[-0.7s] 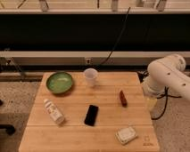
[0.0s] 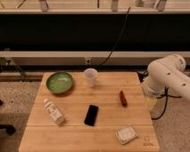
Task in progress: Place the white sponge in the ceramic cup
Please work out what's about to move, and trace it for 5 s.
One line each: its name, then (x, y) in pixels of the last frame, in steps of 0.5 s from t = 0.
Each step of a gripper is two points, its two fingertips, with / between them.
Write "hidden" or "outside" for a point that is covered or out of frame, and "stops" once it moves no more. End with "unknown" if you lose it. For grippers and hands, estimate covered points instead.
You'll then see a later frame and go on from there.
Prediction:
robot's right gripper: (147, 110)/(141, 88) (147, 110)/(141, 88) (146, 112)/(140, 90) (143, 119)/(137, 97) (140, 128)/(132, 105) (135, 134)/(126, 111) (133, 140)/(124, 116) (133, 144)/(124, 120) (134, 146)/(125, 121) (134, 148)/(125, 123) (135, 149)/(125, 125)

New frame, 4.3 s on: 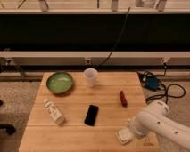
white sponge: (126, 135) (126, 136) (126, 136) (126, 136) (126, 137) (126, 137) (126, 137) (125, 138) stops
robot's right gripper: (134, 147)/(125, 123) (135, 149)/(126, 124) (135, 150)/(125, 126) (134, 150)/(125, 127) outside/(124, 128) (132, 150)/(125, 132) (130, 148)/(125, 135) (129, 146)/(126, 138) (128, 145)/(126, 139) (129, 147)/(125, 135) (129, 145)/(125, 135)

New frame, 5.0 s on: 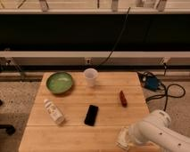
robot's right gripper: (129, 145)/(125, 135) (129, 145)/(125, 135) (129, 145)/(125, 134) (129, 144)/(125, 134) (129, 144)/(125, 133) (130, 144)/(124, 132) (131, 146)/(124, 128) (132, 146)/(124, 128) (133, 146)/(124, 126) (135, 150)/(123, 125) (133, 148)/(124, 127)

